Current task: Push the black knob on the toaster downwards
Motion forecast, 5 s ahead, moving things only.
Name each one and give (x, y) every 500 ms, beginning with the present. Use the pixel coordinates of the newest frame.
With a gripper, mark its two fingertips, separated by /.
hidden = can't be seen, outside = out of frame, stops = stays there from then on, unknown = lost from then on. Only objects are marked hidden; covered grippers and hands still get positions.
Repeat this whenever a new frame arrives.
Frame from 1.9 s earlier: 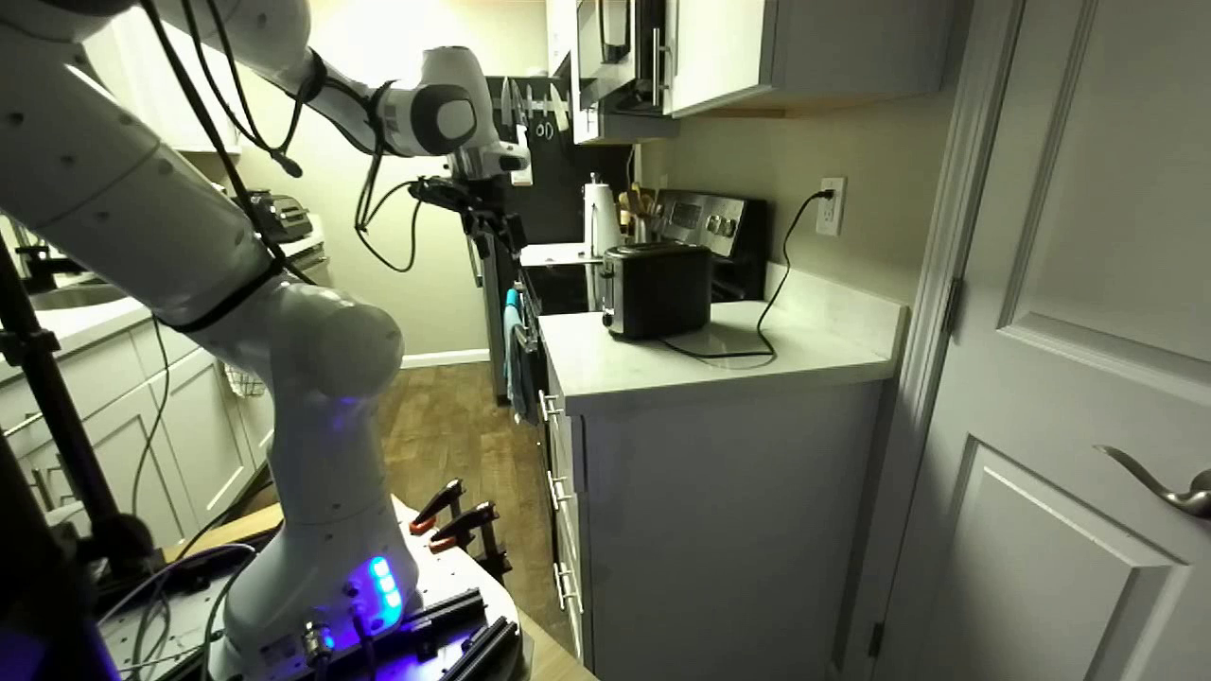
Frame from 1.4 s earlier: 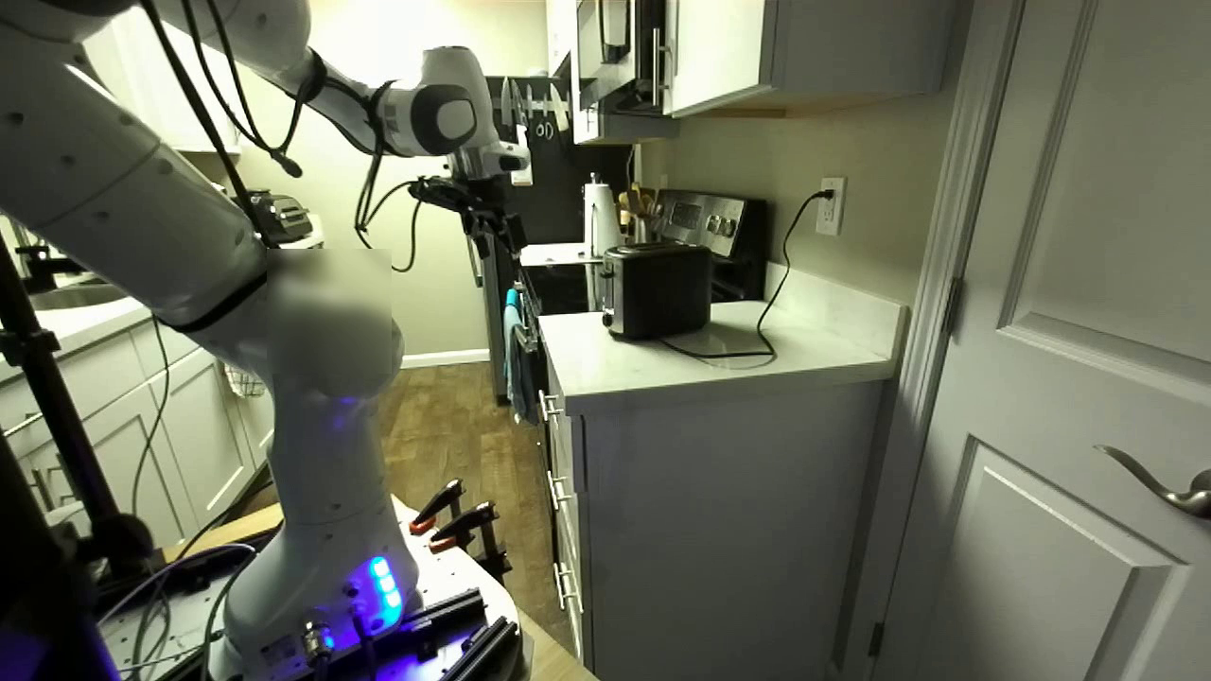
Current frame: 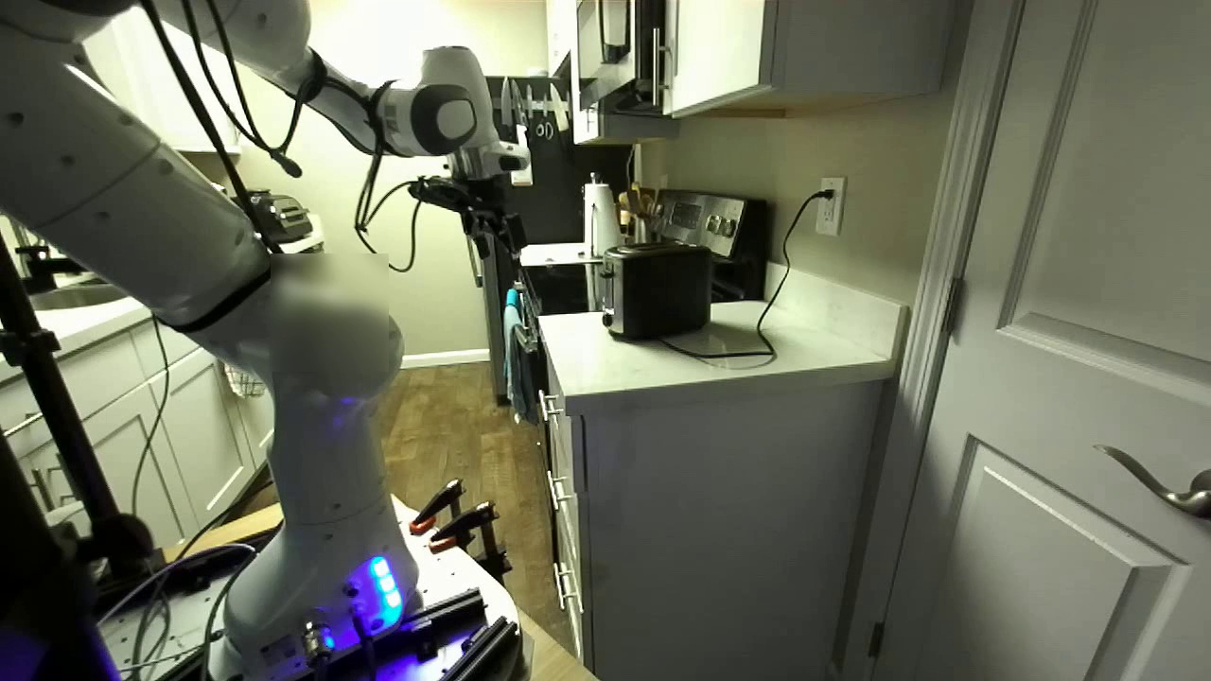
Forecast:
gripper: (516, 269)/(488, 258) (516, 269)/(488, 258) (516, 267)/(487, 257) (517, 253)/(493, 247) (528, 255)/(511, 249) (547, 265)/(534, 259) (585, 277)/(571, 268) (581, 260)/(568, 255) (577, 261)/(571, 259) (593, 263)/(592, 263) (603, 265)/(603, 265)

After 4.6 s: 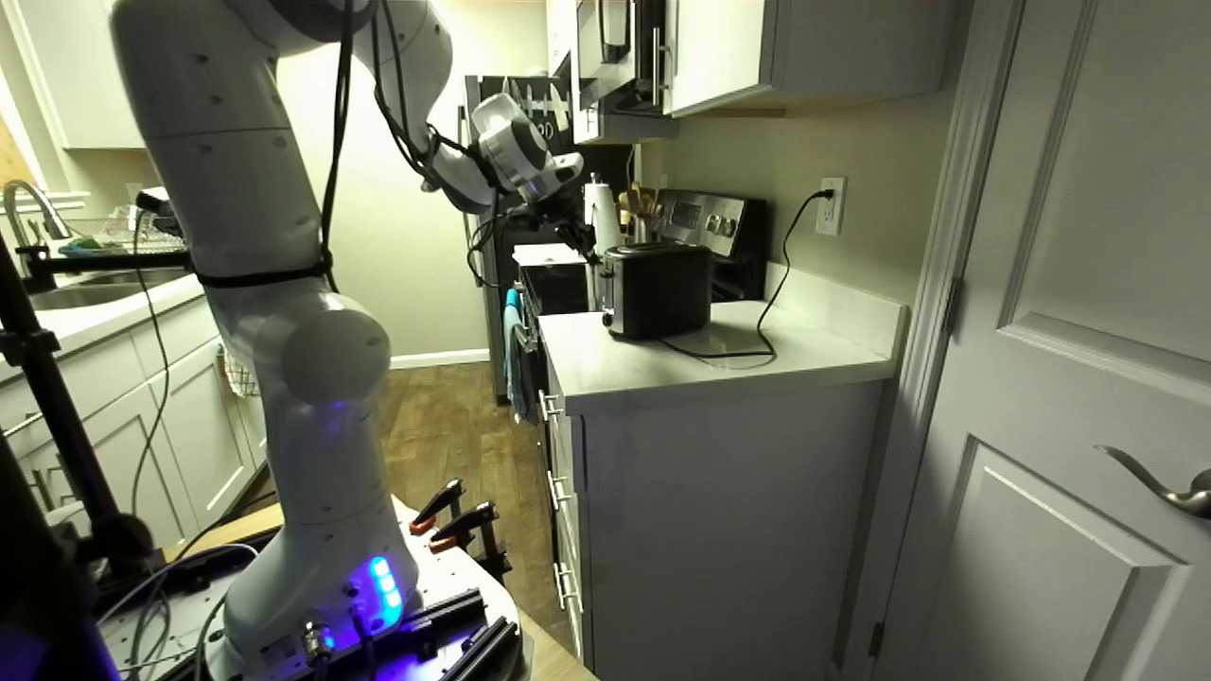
black toaster lever knob: (605, 276) (605, 276) (605, 276) (605, 276) (605, 279) (605, 283) (605, 289) (605, 294) stops
gripper: (596, 263)/(595, 263) (603, 266)/(603, 266) (605, 274)/(604, 274) (608, 271)/(607, 271) (610, 278)/(609, 278) (608, 287)/(608, 287) (608, 294)/(608, 294) stops

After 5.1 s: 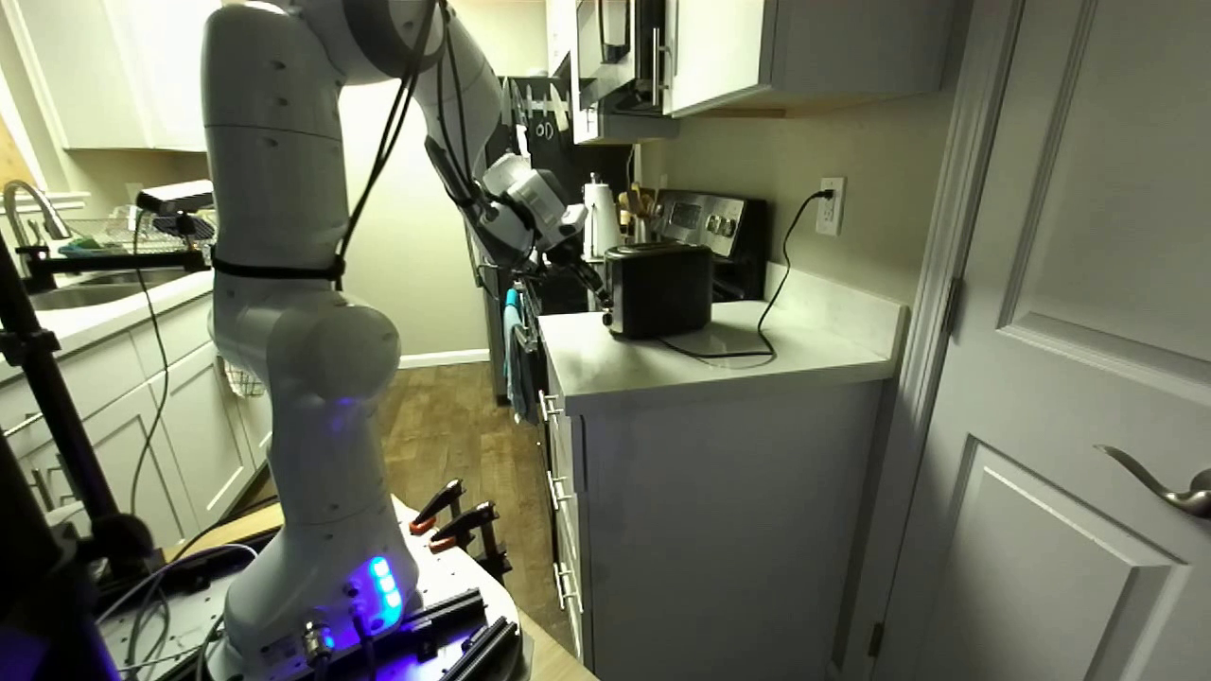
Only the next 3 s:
gripper: (606, 298)/(605, 298) (562, 292)/(562, 292) (550, 275)/(550, 275) stops

